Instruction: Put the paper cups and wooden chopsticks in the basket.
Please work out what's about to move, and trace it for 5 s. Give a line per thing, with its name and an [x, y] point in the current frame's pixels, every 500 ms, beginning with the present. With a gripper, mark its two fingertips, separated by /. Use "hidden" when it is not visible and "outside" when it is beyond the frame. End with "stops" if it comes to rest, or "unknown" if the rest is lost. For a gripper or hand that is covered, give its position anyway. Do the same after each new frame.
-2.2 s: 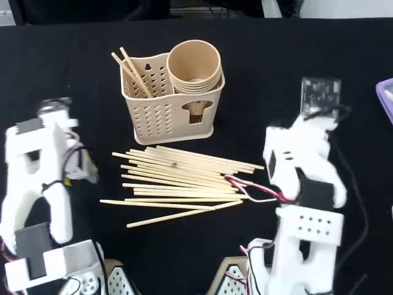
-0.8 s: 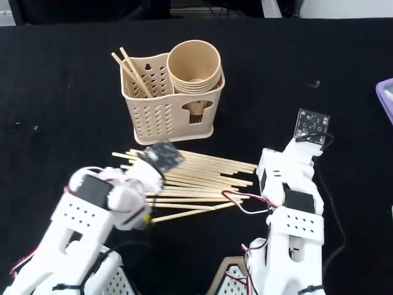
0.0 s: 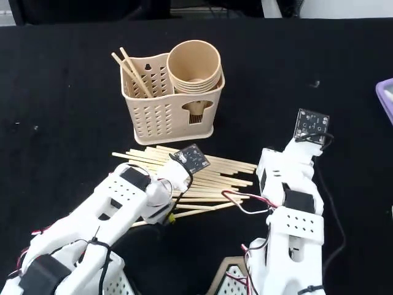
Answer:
wooden chopstick: [184, 214] [184, 213] [184, 212] [184, 211] [184, 210] [177, 214] [171, 217] [161, 187] [148, 134] [136, 81] [119, 44]
wooden chopstick: [157, 205] [157, 205] [157, 205] [157, 207] [157, 210] [152, 215] [147, 220] [141, 194] [133, 147] [125, 101] [121, 56]
left gripper: [157, 202]/[173, 221] [157, 202]/[171, 221] [157, 202]/[170, 221] [157, 205]/[167, 218] [158, 208]/[164, 216] [153, 212]/[158, 219] [148, 215]/[152, 221] [139, 194]/[144, 198] [128, 157]/[135, 157] [116, 120]/[126, 116] [112, 54]/[125, 51]
right gripper: [279, 175]/[289, 177] [279, 175]/[289, 177] [279, 175]/[289, 177] [279, 175]/[289, 177] [279, 175]/[289, 177] [279, 175]/[289, 177] [279, 175]/[289, 177] [283, 175]/[292, 177] [288, 174]/[297, 177] stops

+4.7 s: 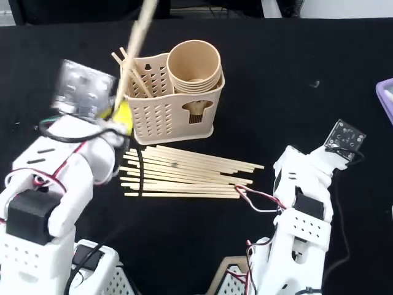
wooden chopstick: [131, 60] [127, 37] [133, 42] [159, 68] [168, 76] stops
wooden chopstick: [122, 82] [132, 47] [137, 53] [146, 79] [145, 87] stops
wooden chopstick: [182, 195] [182, 195] [182, 195] [182, 195] [182, 195] [182, 195] [182, 195] [182, 199] [181, 202] stops
wooden chopstick: [189, 191] [189, 191] [189, 191] [189, 191] [189, 191] [189, 191] [189, 191] [188, 195] [188, 199] stops
left gripper: [112, 106]/[123, 100] [125, 40]/[136, 37] [133, 52]/[144, 50] [134, 65]/[158, 62] [103, 101]/[113, 101] [79, 148]/[86, 148] [76, 150]/[84, 150] stops
right gripper: [296, 173]/[305, 177] [290, 173]/[298, 177] [290, 173]/[298, 177] [290, 173]/[298, 177] [284, 175]/[293, 177] [236, 186]/[247, 179] [217, 205]/[228, 191] [216, 207]/[225, 192] [215, 209]/[221, 194] [213, 211]/[218, 196] [211, 212]/[215, 199]

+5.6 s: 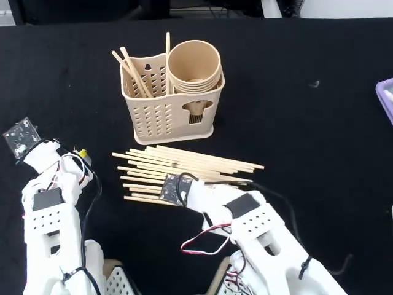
wooden chopstick: [181, 205] [181, 207] [180, 210] [179, 212] [179, 212] [177, 214] [166, 191] [147, 126] [126, 52] [126, 52] [146, 81]
wooden chopstick: [189, 202] [188, 204] [186, 208] [185, 210] [185, 210] [183, 213] [171, 189] [151, 125] [128, 53] [128, 52] [152, 82]
right gripper: [208, 213]/[212, 202] [205, 214]/[208, 205] [202, 218]/[206, 210] [200, 220]/[206, 207] [187, 217]/[193, 205] [183, 217]/[186, 211] [185, 197]/[188, 192] [159, 135]/[165, 130] [126, 64]/[134, 59] [129, 65]/[135, 60] [133, 72]/[154, 60]

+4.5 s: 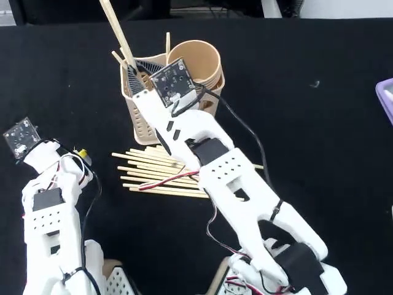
wooden chopstick: [126, 52] [146, 81] stops
wooden chopstick: [128, 52] [152, 82] stops
wooden chopstick: [187, 194] [187, 194] [187, 194] [187, 194] [184, 210] [183, 188] [151, 135] [125, 89] [128, 67] [134, 56] [135, 53]
wooden chopstick: [180, 190] [180, 190] [180, 190] [180, 190] [179, 207] [174, 184] [142, 130] [119, 82] [125, 61] [132, 51] [132, 52]
right gripper: [129, 65]/[135, 60] [133, 72]/[154, 60] [175, 159]/[188, 147] [199, 201]/[204, 188] [201, 214]/[204, 209] [195, 194]/[198, 189] [161, 146]/[166, 141] [134, 103]/[141, 97] [129, 78]/[137, 73] [133, 69]/[140, 63] [135, 71]/[148, 64]

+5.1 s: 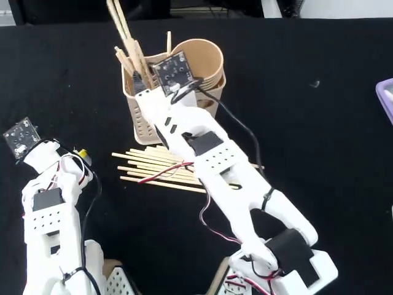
wooden chopstick: [134, 52] [147, 85] stops
wooden chopstick: [131, 53] [141, 88] stops
wooden chopstick: [177, 186] [177, 186] [177, 186] [177, 186] [179, 189] [184, 206] [174, 208] [170, 208] [164, 209] [166, 197] [173, 206]
wooden chopstick: [184, 181] [184, 181] [184, 181] [184, 181] [183, 183] [175, 196] [174, 194] stops
wooden chopstick: [174, 176] [174, 176] [174, 176] [174, 176] [173, 180] [166, 200] [164, 206] [163, 209] [161, 211] stops
wooden chopstick: [168, 165] [168, 165] [168, 165] [167, 165] [166, 170] [165, 194] [161, 196] [158, 197] [147, 206] [147, 189] [162, 202]
wooden chopstick: [185, 173] [185, 173] [185, 173] [185, 173] [185, 174] [184, 183] stops
wooden chopstick: [180, 163] [180, 163] [180, 163] [179, 162] [175, 162] [165, 162] stops
right gripper: [135, 72]/[149, 64] [130, 60]/[144, 50] [179, 156]/[192, 145] [196, 176]/[206, 160] [208, 195]/[216, 177] [201, 213]/[208, 199] [190, 215]/[197, 198] [170, 215]/[176, 198] [165, 213]/[167, 206] [170, 201]/[173, 194] [177, 213]/[184, 198]

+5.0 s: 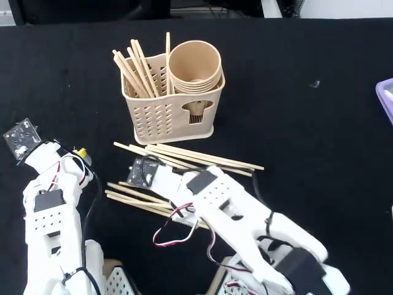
wooden chopstick: [173, 206] [178, 215] [165, 205] [169, 182] [168, 160] [146, 144] [139, 102] [132, 60] [139, 63] [151, 77] [160, 88]
wooden chopstick: [162, 202] [160, 206] [159, 204] [163, 183] [161, 162] [139, 144] [134, 102] [128, 59] [132, 61] [137, 74] [142, 85]
right gripper: [177, 213]/[184, 198] [163, 216]/[168, 203] [155, 205]/[158, 200] [168, 188]/[171, 182] [175, 171]/[178, 164] [155, 154]/[158, 147] [138, 103]/[145, 97] [121, 53]/[132, 47] [134, 78]/[146, 70] [155, 122]/[167, 112] [171, 157]/[184, 146]

